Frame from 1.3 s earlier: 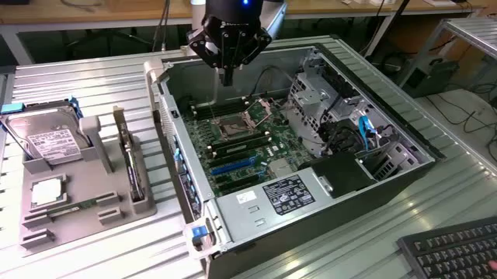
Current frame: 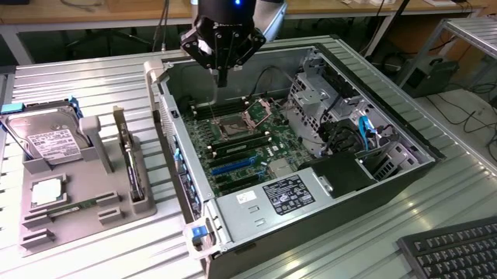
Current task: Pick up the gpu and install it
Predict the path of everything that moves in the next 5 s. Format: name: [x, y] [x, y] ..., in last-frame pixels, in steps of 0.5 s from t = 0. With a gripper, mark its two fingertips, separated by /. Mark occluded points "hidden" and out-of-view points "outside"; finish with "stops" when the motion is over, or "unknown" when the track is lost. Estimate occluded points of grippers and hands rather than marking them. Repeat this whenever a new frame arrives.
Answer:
gripper: [222, 84]/[222, 84] [212, 87]/[211, 87] [196, 93]/[196, 93] [187, 98]/[186, 98] [177, 103]/[176, 103] [166, 108]/[165, 108] [155, 113]/[155, 114] [140, 120]/[139, 120] [127, 124]/[126, 124] stops

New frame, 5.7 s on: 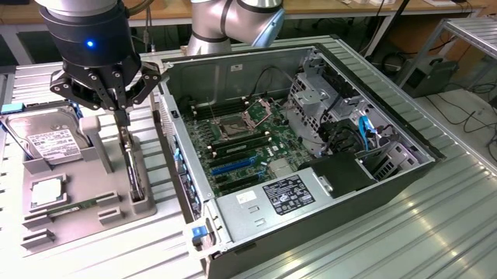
gripper: [125, 123]/[125, 123] [130, 123]/[120, 124] [132, 122]/[118, 125] [133, 124]/[119, 126] [133, 128]/[117, 131] [133, 133]/[114, 136] [130, 139]/[111, 143] [129, 143]/[111, 147] [131, 147]/[112, 151] [133, 150]/[115, 154] [135, 153]/[117, 157]

